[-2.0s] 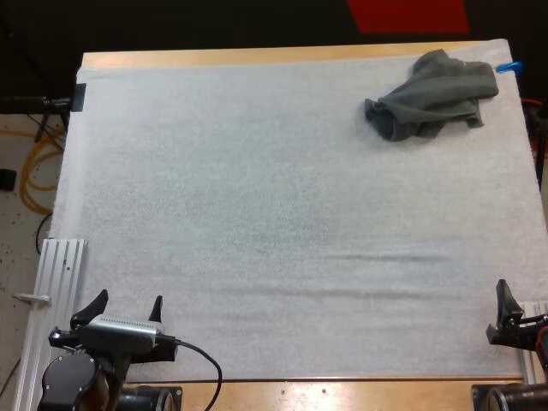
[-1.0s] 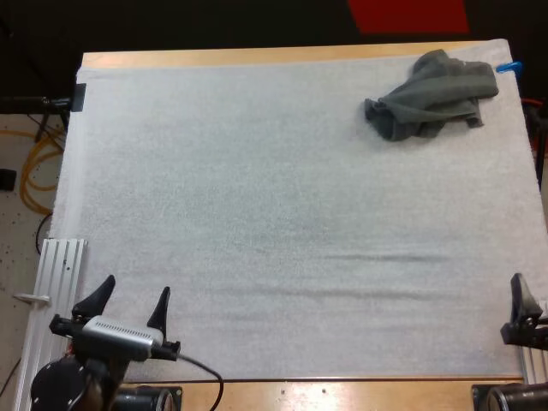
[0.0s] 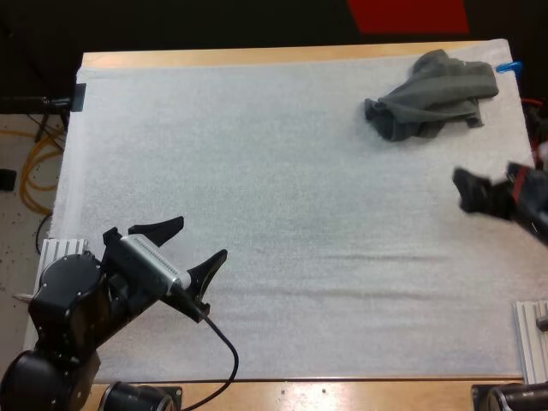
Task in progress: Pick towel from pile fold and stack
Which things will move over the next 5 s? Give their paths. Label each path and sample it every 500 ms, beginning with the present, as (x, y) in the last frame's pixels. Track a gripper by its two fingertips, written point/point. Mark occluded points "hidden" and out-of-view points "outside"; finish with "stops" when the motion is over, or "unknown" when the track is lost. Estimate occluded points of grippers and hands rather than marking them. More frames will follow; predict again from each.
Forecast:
dark gray towel: (439, 86) (439, 86) (439, 86) (443, 86) (451, 87) (419, 153) (362, 236) (330, 268) (324, 275) stops
robot's left gripper: (185, 226)/(223, 253) (186, 224)/(224, 249) (186, 225)/(224, 249) (186, 225)/(224, 249) (186, 225)/(224, 249) (186, 225)/(224, 249) (186, 225)/(224, 249) (187, 231)/(224, 254) (187, 237)/(224, 259) (188, 245)/(224, 266) (187, 259)/(223, 278)
robot's right gripper: (460, 177)/(513, 159) (430, 103)/(471, 108) (417, 92)/(446, 113) (438, 77)/(439, 78) (471, 39)/(473, 38) (419, 138)/(420, 138) (319, 252)/(328, 245) (298, 251)/(331, 222) (375, 214)/(416, 200) (369, 256)/(404, 242) (381, 251)/(383, 251)

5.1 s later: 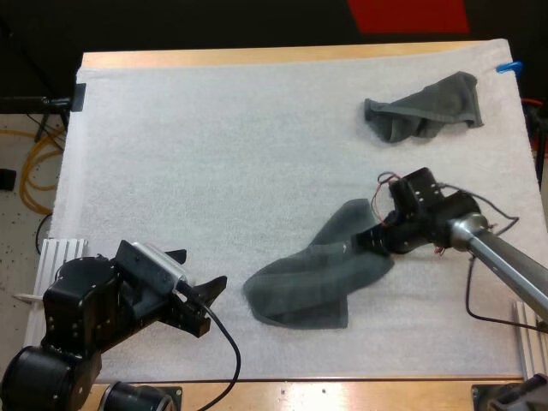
dark gray towel: (322, 273) (350, 243) (385, 214) (350, 238) (293, 247) (285, 248) (285, 248) (285, 248) (278, 235) (272, 223) (271, 220)
robot's left gripper: (187, 259)/(223, 278) (187, 259)/(223, 278) (187, 259)/(223, 278) (187, 259)/(223, 278) (187, 259)/(223, 278) (187, 259)/(223, 278) (187, 259)/(223, 278) (187, 259)/(223, 278) (186, 273)/(222, 290) (185, 281)/(221, 297) (187, 271)/(223, 289)
robot's right gripper: (378, 240)/(379, 240) (440, 106)/(441, 106) (380, 177)/(380, 177) (274, 246)/(274, 245) (212, 234)/(234, 207) (277, 240)/(304, 204) (341, 236)/(375, 210) (343, 276)/(376, 258) (339, 281)/(358, 274) (346, 222)/(348, 221) (358, 232)/(360, 231)

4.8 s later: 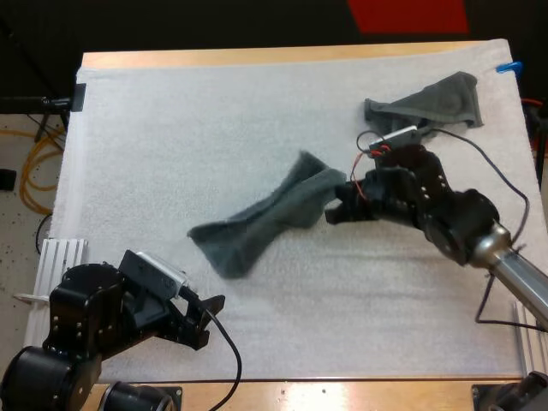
dark gray towel: (268, 216) (274, 225) (295, 246) (326, 270) (334, 277) (334, 277) (334, 277) (334, 278) (337, 278) (344, 280) (345, 281)
robot's left gripper: (186, 280)/(221, 297) (204, 279)/(235, 299) (226, 255)/(257, 271) (231, 243)/(262, 259) (230, 245)/(262, 261) (227, 256)/(260, 269) (227, 256)/(260, 268) (227, 256)/(260, 268) (227, 256)/(260, 268) (240, 238)/(272, 246) (263, 222)/(293, 221)
robot's right gripper: (343, 187)/(345, 186) (372, 253)/(374, 252) (386, 296)/(387, 295) (414, 321)/(418, 319) (379, 294)/(410, 276) (371, 231)/(400, 219) (358, 214)/(385, 204) (368, 222)/(384, 215) (381, 218)/(383, 218) (405, 220)/(406, 219) (407, 229)/(409, 228)

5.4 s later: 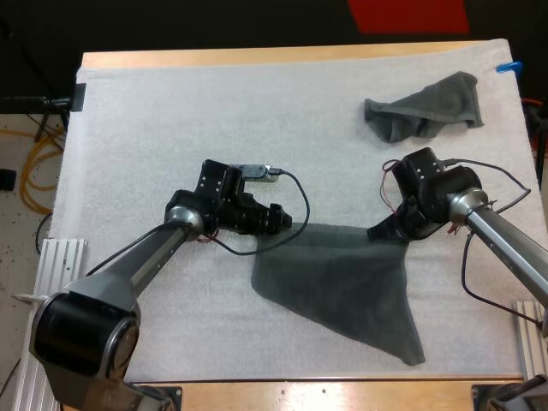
dark gray towel: (344, 282) (344, 282) (344, 281) (339, 231) (322, 231) (313, 266) (310, 279) (314, 259) (313, 247) stops
robot's left gripper: (270, 217)/(299, 214) (283, 227)/(298, 225) (291, 223)/(291, 223) (273, 172)/(273, 172) (242, 216)/(242, 216) (224, 257)/(224, 257) (248, 208)/(248, 208) (259, 189)/(260, 189) (246, 162)/(247, 162) (235, 148)/(257, 150) (218, 124)/(244, 128)
robot's right gripper: (407, 229)/(409, 228) (407, 228)/(408, 227) (406, 225)/(408, 224) (423, 165)/(425, 164) (413, 208)/(415, 206) (418, 263)/(420, 261) (387, 200)/(388, 199) (394, 182)/(396, 182) (389, 170)/(390, 169) (375, 161)/(408, 149) (385, 131)/(421, 116)

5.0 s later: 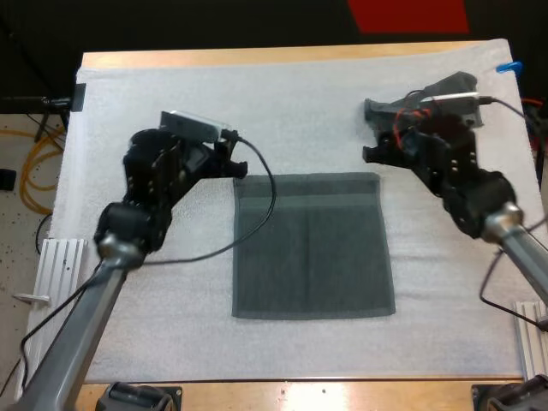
dark gray towel: (312, 247) (312, 247) (312, 247) (312, 247) (312, 247) (312, 247) (312, 247) (312, 247) (311, 250) (309, 254) (308, 259)
robot's left gripper: (218, 124)/(244, 128) (181, 170)/(211, 176) (155, 257)/(185, 262) (163, 282)/(192, 286) (163, 282)/(192, 286) (163, 282)/(192, 285) (190, 298)/(215, 299) (218, 295)/(250, 289) (244, 305)/(270, 295) (255, 307)/(255, 307) (245, 318)/(245, 318)
robot's right gripper: (385, 131)/(421, 116) (426, 162)/(469, 145) (459, 248)/(503, 237) (413, 309)/(445, 310) (383, 299)/(410, 304) (373, 300)/(391, 304) (385, 303)/(385, 303) (384, 303)/(384, 303) (384, 303)/(384, 303) (384, 301)/(384, 301) (387, 309)/(387, 309)

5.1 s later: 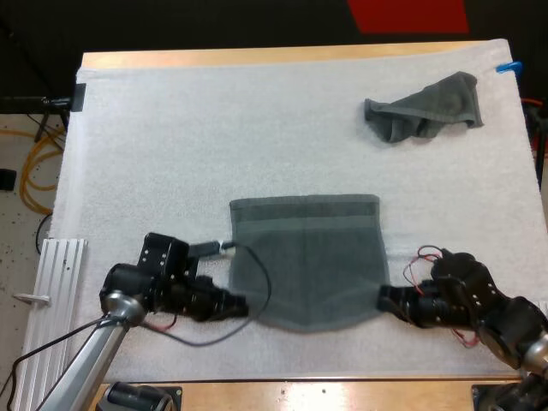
dark gray towel: (307, 260) (308, 250) (308, 240) (308, 230) stops
robot's left gripper: (248, 306)/(248, 306) (269, 245)/(269, 245) (260, 217)/(260, 217) (261, 217)/(261, 217) (265, 212)/(265, 211) (246, 186)/(258, 183) (203, 208)/(228, 210) (198, 269)/(224, 268) (201, 272)/(227, 272) stops
robot's right gripper: (385, 300)/(385, 300) (383, 245)/(383, 245) (380, 224)/(380, 224) (375, 201)/(375, 201) (374, 198)/(378, 201) (356, 182)/(389, 182) (385, 202)/(426, 189) (397, 218)/(439, 207) (383, 220)/(412, 222) (352, 227)/(377, 228) (384, 231)/(385, 231)

